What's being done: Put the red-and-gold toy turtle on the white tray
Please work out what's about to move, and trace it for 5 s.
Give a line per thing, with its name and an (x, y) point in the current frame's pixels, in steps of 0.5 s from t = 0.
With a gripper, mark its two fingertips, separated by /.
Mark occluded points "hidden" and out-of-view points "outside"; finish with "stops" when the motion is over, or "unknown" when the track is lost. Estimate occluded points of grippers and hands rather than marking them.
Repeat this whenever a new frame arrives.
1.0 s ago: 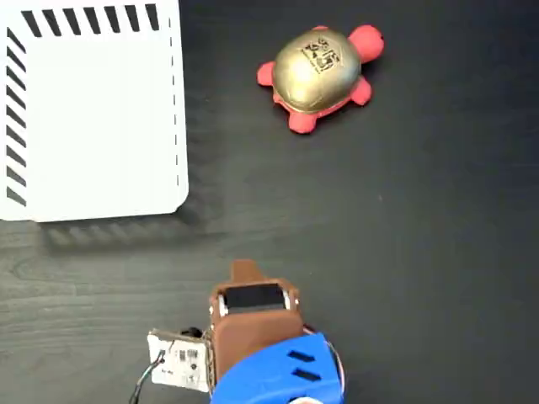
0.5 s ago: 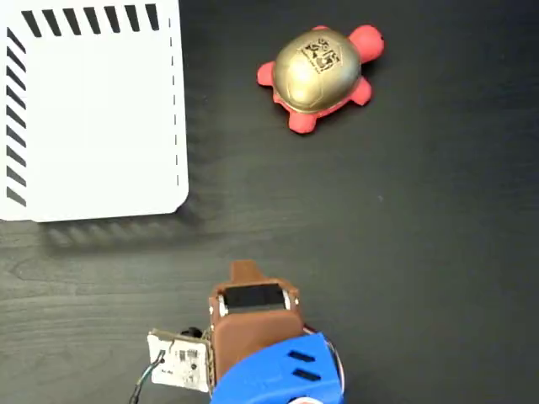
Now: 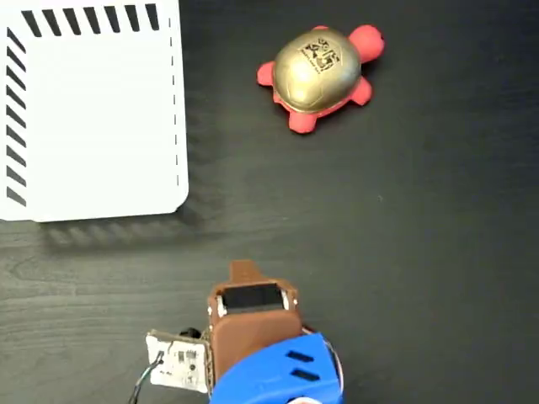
red-and-gold toy turtle: (320, 75) (320, 75) (320, 75) (320, 75) (320, 75) (320, 75) (320, 75) (320, 75) (320, 75) (322, 75) (265, 75)
brown robot gripper: (245, 273)/(243, 261) (251, 246)/(248, 233) (281, 190)/(273, 166) (312, 134)/(292, 87) (340, 97)/(309, 33) (345, 97)/(311, 26) (342, 102)/(308, 22) (339, 107)/(307, 23) (338, 107)/(307, 30) (336, 105)/(308, 37) (276, 109)/(254, 37)

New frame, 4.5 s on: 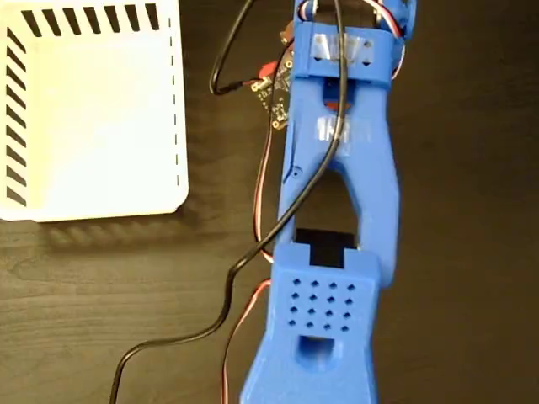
red-and-gold toy turtle: (322, 75) (261, 75) (201, 74) (141, 75) (96, 88) (101, 92) (101, 94) (92, 89) (97, 82) stops
brown robot gripper: (336, 105)/(308, 38) (271, 109)/(251, 36) (207, 113)/(193, 35) (143, 117)/(136, 35) (95, 130)/(94, 50) (98, 132)/(99, 54) (99, 134)/(100, 53) (99, 134)/(100, 34) (99, 128)/(99, 28) (188, 166)/(169, 95) (224, 229)/(214, 193)

